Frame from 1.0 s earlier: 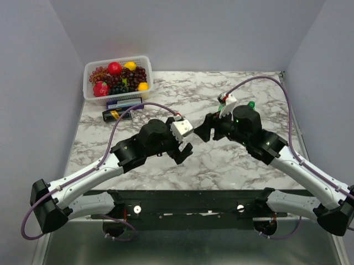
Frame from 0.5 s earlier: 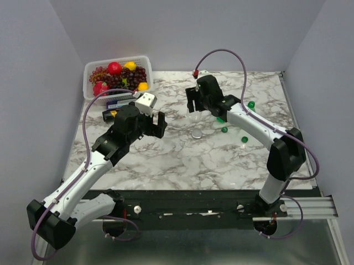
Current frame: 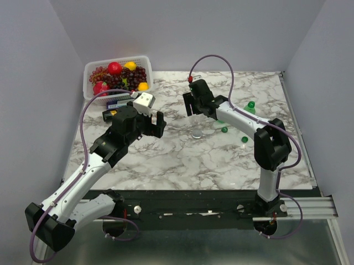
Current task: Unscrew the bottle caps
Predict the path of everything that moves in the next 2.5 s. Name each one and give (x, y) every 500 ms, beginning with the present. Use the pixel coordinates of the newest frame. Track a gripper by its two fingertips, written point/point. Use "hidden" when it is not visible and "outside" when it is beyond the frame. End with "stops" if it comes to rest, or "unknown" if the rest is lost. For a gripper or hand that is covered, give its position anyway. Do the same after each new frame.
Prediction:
robot's left gripper: (147, 115)/(165, 122) (147, 115)/(165, 122) (147, 115)/(165, 122) (147, 115)/(165, 122) (127, 110)/(147, 112) (119, 106)/(141, 107)
robot's right gripper: (189, 111)/(202, 107) (189, 111)/(202, 107) (188, 111)/(204, 107) (189, 105)/(207, 101) (216, 100)/(234, 100) (237, 113)/(256, 114)

